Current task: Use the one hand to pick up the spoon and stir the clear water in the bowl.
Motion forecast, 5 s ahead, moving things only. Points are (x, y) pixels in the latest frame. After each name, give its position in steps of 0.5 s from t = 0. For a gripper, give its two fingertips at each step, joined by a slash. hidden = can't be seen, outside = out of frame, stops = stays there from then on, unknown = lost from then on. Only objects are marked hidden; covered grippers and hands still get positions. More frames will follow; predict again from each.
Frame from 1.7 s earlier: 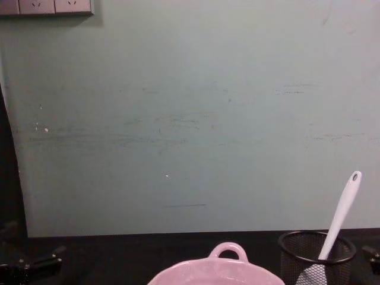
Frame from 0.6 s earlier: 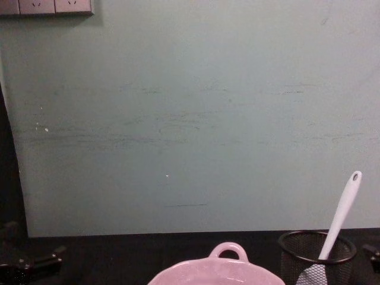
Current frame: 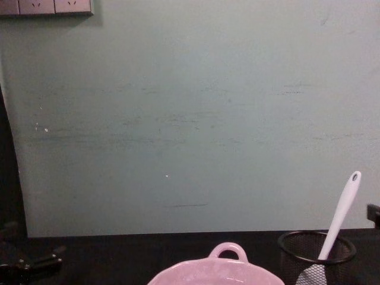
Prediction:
white spatula spoon: (331, 237) (331, 237) (331, 237) (329, 236) (323, 220) (318, 193) (313, 161) (311, 147) (303, 148) (254, 163) (193, 204)
robot's right gripper: (369, 210)/outside (334, 184)/(371, 196) (334, 176)/(358, 192) (342, 175)/(351, 182) (335, 156)/(339, 158) (314, 112)/(319, 113) (305, 76)/(310, 77) (305, 70)/(309, 70) (305, 71)/(310, 71) (230, 80)/(235, 80) (178, 131)/(183, 130)

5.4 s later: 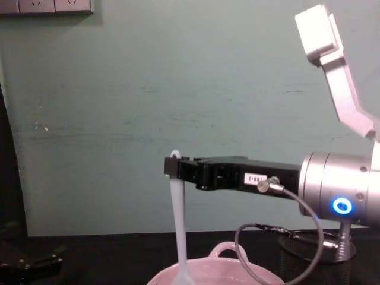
white spatula spoon: (181, 240) (179, 233) (220, 226) (202, 228) (185, 230) (189, 228) (217, 227) (209, 235) (177, 231) (200, 220) (235, 226)
robot's right gripper: (170, 164)/(175, 163) (169, 160)/(174, 159) (209, 157)/(213, 156) (207, 169)/(212, 168) (160, 165)/(165, 164) (174, 157)/(179, 156) (216, 152)/(221, 152) (202, 165)/(207, 164) (163, 156)/(168, 155) (193, 149)/(197, 149) (231, 155)/(236, 155)

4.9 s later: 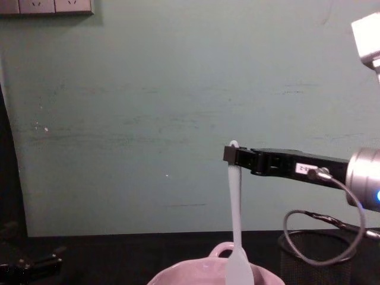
white spatula spoon: (237, 223) (218, 233) (179, 233) (197, 222) (229, 229) (224, 235) (205, 231) (199, 230) (228, 240) (201, 250) (181, 235)
robot's right gripper: (227, 152)/(232, 152) (210, 157)/(215, 157) (164, 157)/(168, 156) (188, 152)/(192, 151) (227, 157)/(232, 157) (202, 166)/(207, 165) (164, 164)/(169, 163) (189, 157)/(193, 157) (222, 166)/(226, 165) (184, 174)/(189, 174) (171, 164)/(176, 163)

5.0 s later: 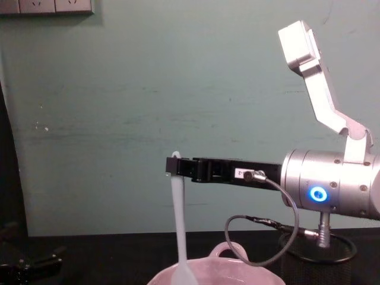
white spatula spoon: (181, 235) (217, 226) (228, 245) (192, 245) (194, 237) (226, 237) (221, 242) (202, 236) (232, 182) (282, 155) (321, 178)
robot's right gripper: (171, 164)/(176, 163) (208, 157)/(213, 157) (218, 168)/(222, 168) (173, 170)/(178, 170) (178, 166)/(183, 165) (223, 164)/(227, 163) (209, 176)/(214, 176) (180, 160)/(185, 159) (217, 95)/(222, 95) (276, 70)/(281, 70) (320, 99)/(324, 100)

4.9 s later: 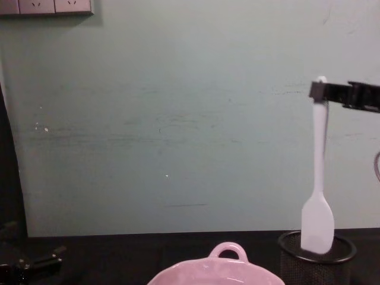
white spatula spoon: (319, 169) (328, 214) (334, 225) (340, 236) (340, 238) stops
robot's right gripper: (316, 91)/(321, 91) (335, 137)/(339, 139) (348, 164)/(352, 166) (355, 174)/(359, 178) (350, 180)/(363, 194) (340, 185)/(366, 209) outside outside (367, 247)/outside (361, 248)/outside (361, 248)/outside

